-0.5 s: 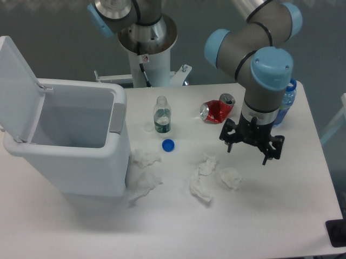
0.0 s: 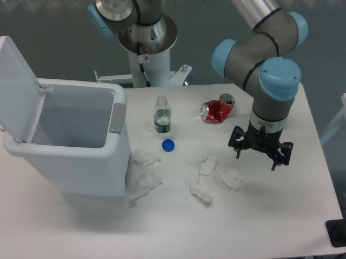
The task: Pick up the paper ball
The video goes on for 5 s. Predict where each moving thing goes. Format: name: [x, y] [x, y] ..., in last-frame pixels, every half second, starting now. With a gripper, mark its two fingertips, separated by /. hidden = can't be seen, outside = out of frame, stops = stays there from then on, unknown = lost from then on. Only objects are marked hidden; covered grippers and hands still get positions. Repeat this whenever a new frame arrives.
gripper: [272, 167]/[240, 156] [266, 169]/[235, 159] [266, 178]/[236, 168] [211, 197]/[181, 185] [173, 201]/[148, 185] [168, 197]/[144, 181] [164, 194]/[141, 178] [162, 191]/[140, 176] [155, 189]/[142, 181] [156, 189]/[148, 184] [168, 195]/[161, 191]

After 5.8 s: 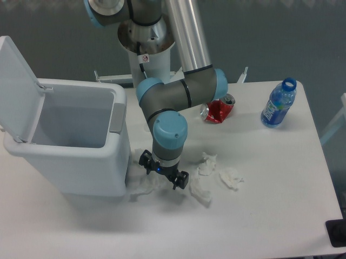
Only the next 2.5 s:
crumpled white paper ball: [149, 185] [149, 185] [148, 187] [149, 194] [175, 202] [214, 195]
gripper: [175, 185]/[151, 172] [171, 187]/[148, 174] [163, 187]/[149, 179] [159, 186]/[159, 186] [185, 196]/[185, 196] [229, 193]/[229, 193]

